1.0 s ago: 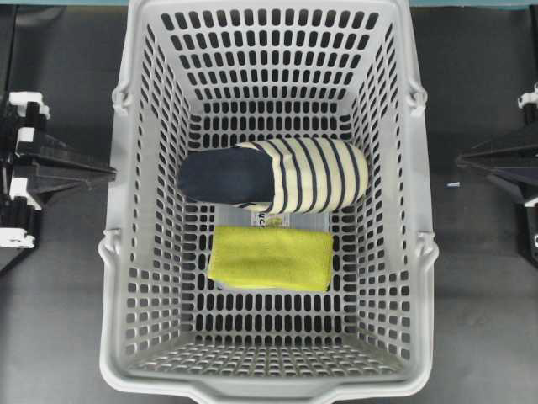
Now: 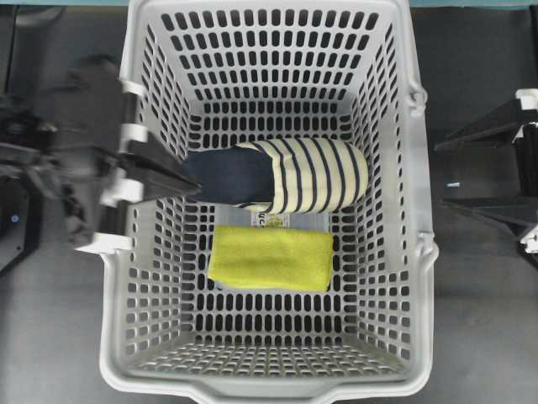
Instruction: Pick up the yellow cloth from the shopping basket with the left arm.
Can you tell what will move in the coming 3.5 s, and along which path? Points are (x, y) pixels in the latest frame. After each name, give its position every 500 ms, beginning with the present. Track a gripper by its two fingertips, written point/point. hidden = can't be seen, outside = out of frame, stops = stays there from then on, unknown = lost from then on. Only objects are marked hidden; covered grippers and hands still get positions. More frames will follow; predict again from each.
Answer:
yellow cloth: (270, 258) (270, 258) (269, 259) (268, 259) (267, 247) (267, 229) (266, 210) (266, 200)
robot's left gripper: (222, 180)/(221, 194) (296, 198)/(290, 263) (300, 229)/(292, 286) (289, 244)/(284, 276) (304, 243)/(302, 260) (296, 207)/(294, 227) (298, 194)/(297, 214) (288, 185)/(287, 206)
robot's right gripper: (459, 205)/(454, 135) (460, 201)/(455, 132) (465, 196)/(461, 127) (471, 191)/(467, 122) (477, 189)/(474, 120) (483, 185)/(480, 116) stops

